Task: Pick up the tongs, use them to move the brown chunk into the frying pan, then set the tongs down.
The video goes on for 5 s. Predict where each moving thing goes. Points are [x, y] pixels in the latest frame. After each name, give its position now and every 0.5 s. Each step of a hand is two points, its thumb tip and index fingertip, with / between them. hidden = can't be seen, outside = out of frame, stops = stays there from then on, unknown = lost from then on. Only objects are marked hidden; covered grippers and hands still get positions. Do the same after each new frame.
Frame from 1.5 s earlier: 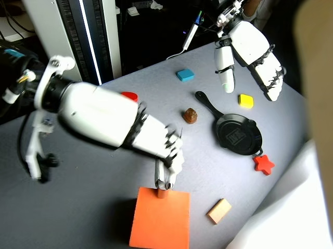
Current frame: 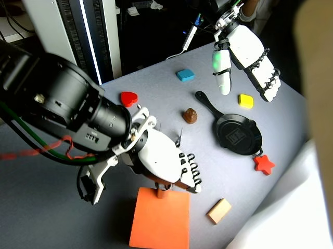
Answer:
white-handled metal tongs: [168, 160] [168, 160] [168, 160] [165, 159] [158, 157] [163, 137] [167, 118] [165, 110] [159, 110] [151, 114] [145, 118]
orange box: [161, 219] [161, 219] [161, 219] [159, 220] [149, 219] stops
left robot hand: [156, 161]/[196, 179] [156, 162]/[197, 180] [155, 164]/[198, 180] [156, 164]/[187, 175] [151, 157]/[174, 169] [157, 136]/[180, 154] [163, 115]/[185, 140] [163, 108]/[190, 136] [157, 106]/[180, 137] [149, 109]/[172, 140] [143, 112]/[166, 144]
right robot hand: [225, 94]/[267, 101] [224, 94]/[266, 101] [223, 94]/[265, 102] [222, 95]/[264, 103] [222, 95]/[264, 103] [226, 93]/[268, 98] [231, 90]/[271, 92] [233, 87]/[272, 87] [233, 84]/[271, 81] [234, 82]/[271, 79] [234, 82]/[271, 78]

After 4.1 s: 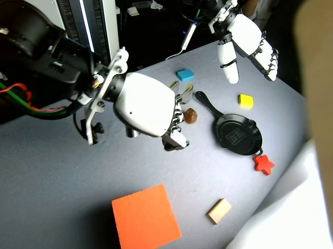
white-handled metal tongs: [158, 110] [149, 115] [147, 118] [156, 116] [165, 115] [169, 115] [169, 117] [170, 116] [170, 117] [169, 119] [169, 121]
left robot hand: [156, 106]/[178, 137] [147, 110]/[170, 141] [145, 112]/[167, 143] [152, 111]/[171, 142] [160, 110]/[175, 141] [163, 110]/[177, 140] [163, 112]/[178, 141] [165, 111]/[180, 141] [164, 112]/[180, 142] [164, 114]/[180, 144] [164, 116]/[180, 146]

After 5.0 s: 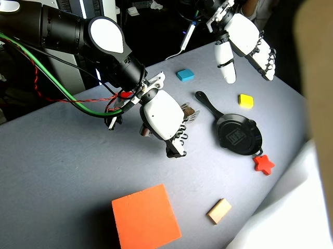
white-handled metal tongs: [169, 121] [169, 120] [170, 120] [166, 119] [201, 131] [210, 133] [216, 132] [207, 131] [209, 132] [197, 131] [182, 129]
brown chunk: [189, 114] [190, 117] [191, 120] [188, 119] [225, 131] [228, 128] [236, 130] [227, 131] [232, 141] stops
left robot hand: [164, 116]/[180, 146] [164, 115]/[171, 142] [164, 114]/[163, 138] [161, 113]/[155, 137] [198, 126]/[195, 155] [206, 128]/[207, 155] [209, 127]/[215, 161] [200, 126]/[208, 160] [202, 127]/[214, 162] [190, 125]/[202, 160] [173, 123]/[184, 156]
right robot hand: [231, 83]/[268, 80] [231, 83]/[268, 80] [231, 83]/[268, 80] [230, 83]/[267, 80] [229, 83]/[266, 80] [229, 83]/[266, 81] [229, 83]/[265, 81] [229, 83]/[265, 81] [228, 83]/[265, 81] [225, 87]/[264, 89] [221, 92]/[263, 99]

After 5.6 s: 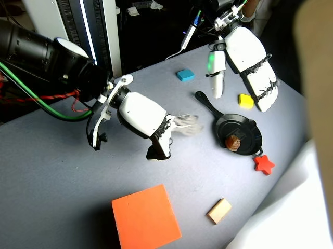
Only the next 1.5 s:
white-handled metal tongs: [163, 128] [154, 136] [148, 139] [144, 135]
left robot hand: [152, 120]/[162, 152] [148, 128]/[162, 156] [144, 130]/[160, 156] [139, 125]/[155, 151]
right robot hand: [217, 98]/[262, 111] [194, 94]/[235, 114] [182, 93]/[222, 114] [186, 93]/[227, 113]

